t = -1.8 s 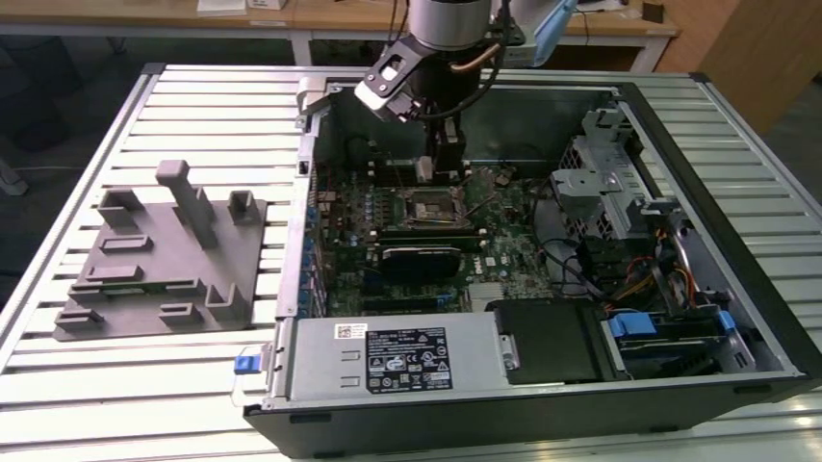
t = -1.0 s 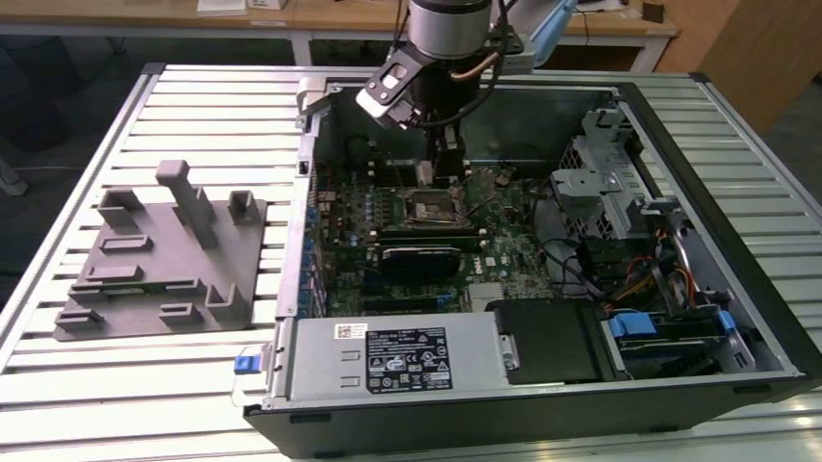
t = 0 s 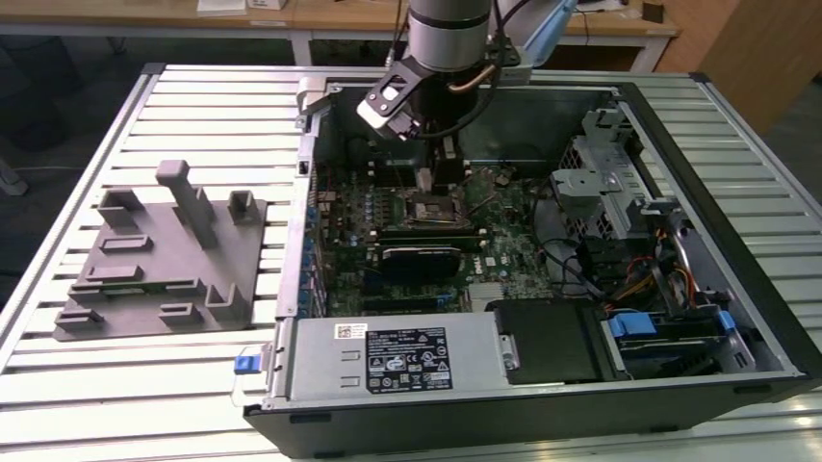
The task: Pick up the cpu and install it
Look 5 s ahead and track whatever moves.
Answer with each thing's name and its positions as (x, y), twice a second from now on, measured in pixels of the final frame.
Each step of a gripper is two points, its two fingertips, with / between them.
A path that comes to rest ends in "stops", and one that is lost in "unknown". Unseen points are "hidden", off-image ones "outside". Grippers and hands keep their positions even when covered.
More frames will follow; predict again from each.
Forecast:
silver square CPU chip: (434, 180) (433, 182) (433, 185) (433, 188) (433, 190) (433, 193) (433, 196) stops
gripper: (438, 200)/(433, 176) (437, 202)/(433, 179) (437, 204)/(433, 181) (437, 207)/(432, 184) (436, 209)/(432, 186) (436, 212)/(432, 189) (436, 214)/(432, 192) stops

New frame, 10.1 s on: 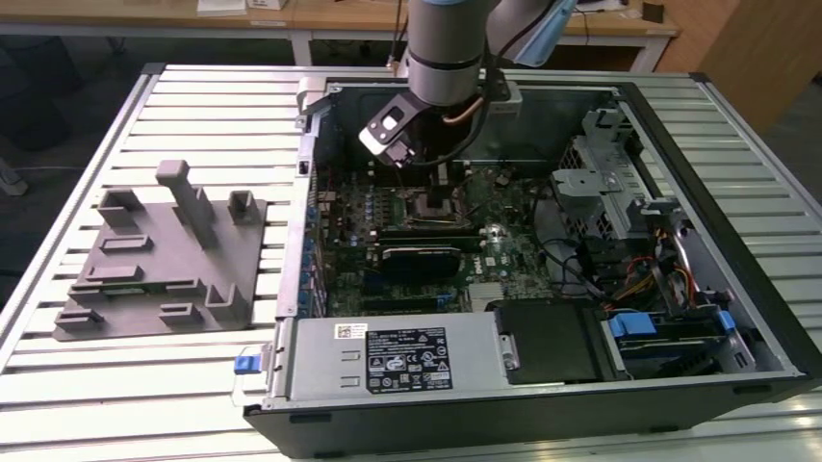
gripper: (433, 214)/(431, 197) (433, 207)/(432, 202) (432, 202)/(432, 202) (432, 201)/(432, 201) (432, 199)/(432, 199) (432, 198)/(432, 197) (432, 196)/(432, 195) (432, 193)/(432, 193) (433, 190)/(433, 189) (433, 181)/(433, 181) (434, 182)/(434, 182)

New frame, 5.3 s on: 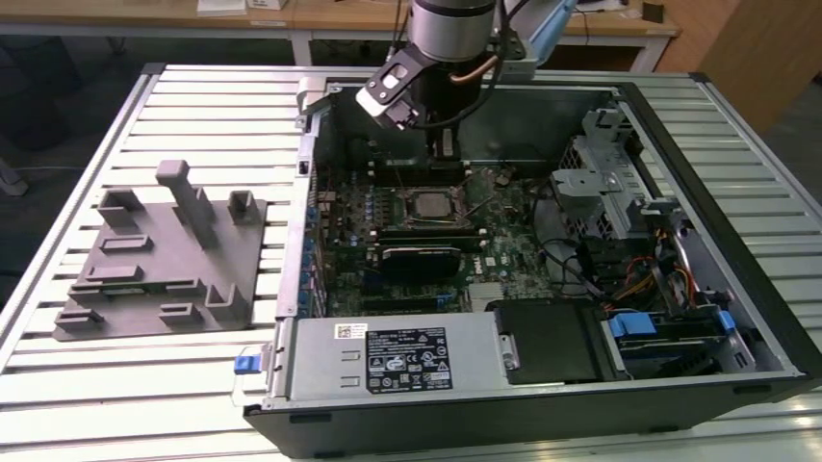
gripper: (435, 184)/(435, 183) (436, 180)/(436, 180) (439, 180)/(439, 180) (443, 180)/(442, 180) (446, 180)/(446, 180) (449, 180)/(449, 179) (454, 180)/(453, 179) (458, 179)/(458, 179) (459, 176)/(459, 175) (464, 175)/(463, 175) (469, 175)/(469, 175)

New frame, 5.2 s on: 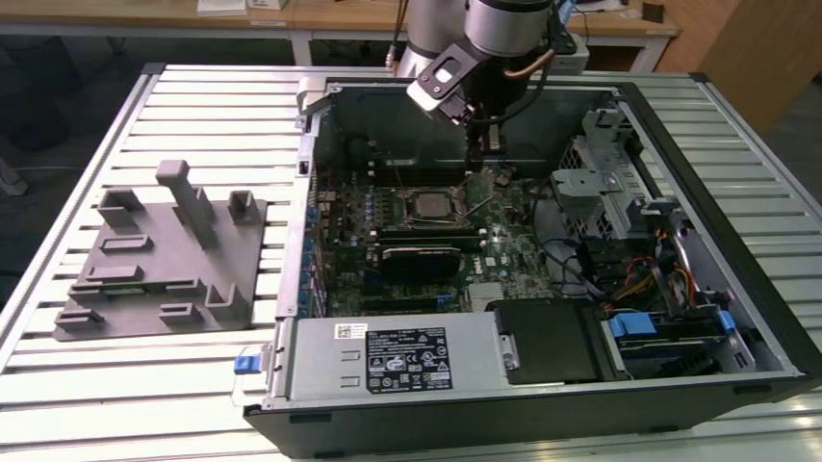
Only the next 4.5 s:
gripper: (471, 175)/(471, 175) (476, 175)/(476, 175) (480, 176)/(479, 176) (482, 177)/(481, 177) (484, 178)/(484, 178) (487, 179)/(487, 179) (490, 179)/(490, 179) (492, 180)/(492, 179) (496, 180)/(496, 180) (499, 180)/(499, 180)

